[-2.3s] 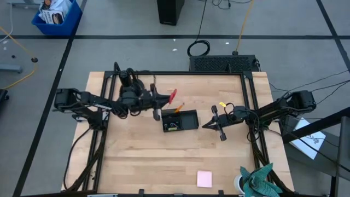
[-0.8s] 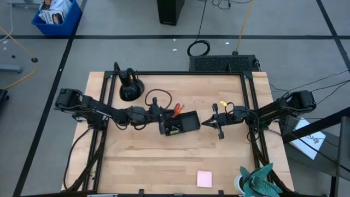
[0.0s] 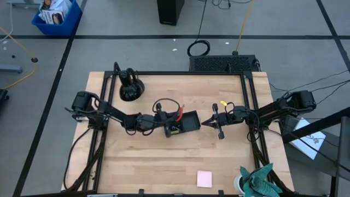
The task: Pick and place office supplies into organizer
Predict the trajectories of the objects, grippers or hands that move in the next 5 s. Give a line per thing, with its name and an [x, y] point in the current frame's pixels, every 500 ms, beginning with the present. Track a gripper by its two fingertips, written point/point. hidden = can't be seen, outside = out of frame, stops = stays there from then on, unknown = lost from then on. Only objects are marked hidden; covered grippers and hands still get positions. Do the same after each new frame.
robot's left gripper: [178, 116]/[179, 117] [180, 118]/[181, 124] [176, 118]/[178, 125] [173, 146]/[173, 147] [176, 147]/[176, 147] [174, 138]/[174, 139] [176, 142]/[176, 142] [183, 157]/[183, 157] [183, 164]/[183, 164] [189, 167]/[189, 167] [189, 169]/[188, 169]
robot's right gripper: [201, 123]/[201, 123] [201, 123]/[201, 123] [201, 123]/[201, 123] [201, 123]/[201, 123] [201, 124]/[201, 124] [201, 124]/[201, 124] [201, 125]/[201, 125] [203, 136]/[202, 136] [205, 157]/[204, 157] [206, 188]/[206, 188] [204, 188]/[203, 182]

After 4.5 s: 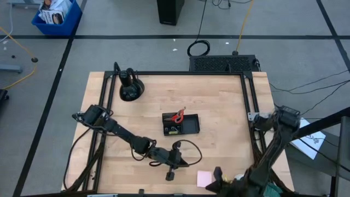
pink sticky note pad: [205, 179] [205, 179] [205, 179] [205, 179] [205, 178] [201, 175] [197, 174] [197, 174] [197, 174] [196, 172] [195, 171]
robot's left gripper: [189, 166]/[189, 167] [188, 170]/[188, 170] [188, 169]/[188, 169] [188, 169]/[188, 169] [188, 169]/[188, 170] [187, 171]/[187, 172] [192, 163]/[192, 163] [191, 170]/[191, 170] [192, 171]/[192, 171] [187, 172]/[187, 174] [188, 173]/[185, 179]
robot's right gripper: [206, 189]/[206, 189] [204, 189]/[203, 182] [202, 194]/[199, 186] outside/[202, 194] [207, 189]/[205, 182] [205, 181]/[204, 176] [203, 178]/[201, 172] [200, 178]/[198, 173] [199, 178]/[198, 173] [199, 176]/[199, 175] [196, 172]/[196, 172]

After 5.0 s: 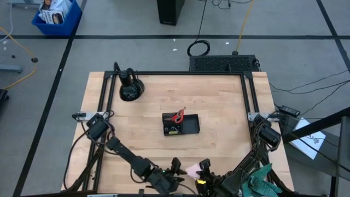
pink sticky note pad: [195, 171] [194, 172] [194, 173] [195, 171] [198, 165] [197, 154] [195, 131] [193, 122] [191, 123] [191, 124] [191, 126]
robot's left gripper: [187, 174]/[185, 180] [190, 166]/[188, 175] [189, 175]/[189, 175] [192, 168]/[192, 168] [196, 162]/[196, 162] [195, 154]/[195, 154] [193, 127]/[193, 128] [190, 121]/[190, 122] [186, 124]/[186, 125] [187, 124]/[188, 128] [188, 125]/[188, 131]
robot's right gripper: [197, 173]/[197, 172] [192, 173]/[192, 173] [193, 177]/[193, 176] [195, 184]/[193, 175] [195, 177]/[196, 166] [197, 183]/[197, 171] [204, 178]/[204, 173] [208, 162]/[208, 162] stops

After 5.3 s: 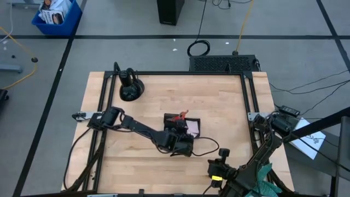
robot's left gripper: [188, 127]/[188, 131] [189, 129]/[189, 129] [187, 133]/[187, 133] [189, 129]/[189, 130] [187, 126]/[187, 126] [186, 129]/[186, 132] [185, 130]/[184, 134] [186, 132]/[185, 137] [184, 142]/[182, 147] [185, 145]/[184, 145] [186, 139]/[186, 139]

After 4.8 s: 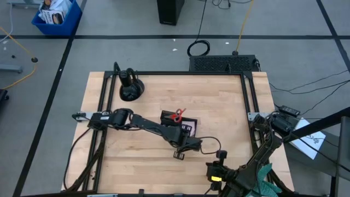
robot's left gripper: [186, 142]/[186, 142] [187, 135]/[187, 135] [188, 133]/[188, 133] [172, 129]/[172, 129] [162, 125]/[162, 126] [155, 108]/[155, 108] [159, 103]/[159, 103] [165, 110]/[165, 110] [165, 113]/[165, 113] [162, 116]/[162, 116] [156, 128]/[156, 128]
robot's right gripper: [206, 163]/[206, 163] [207, 163]/[207, 163] [206, 163]/[207, 163] [206, 164]/[206, 164] [198, 157]/[198, 157] [192, 146]/[192, 146] [191, 140]/[191, 140] [191, 138]/[191, 138] [191, 137]/[191, 137] [195, 142]/[195, 142] [208, 127]/[208, 127]

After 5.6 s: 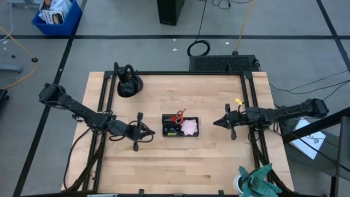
robot's left gripper: [156, 133]/[156, 133] [146, 126]/[146, 126] [143, 124]/[143, 124] [144, 126]/[144, 126] [142, 117]/[142, 117] [135, 115]/[135, 115] [134, 117]/[134, 117] stops
robot's right gripper: [214, 123]/[214, 123] [218, 125]/[218, 125] [218, 120]/[218, 120] [219, 119]/[219, 119] [221, 117]/[221, 117] stops

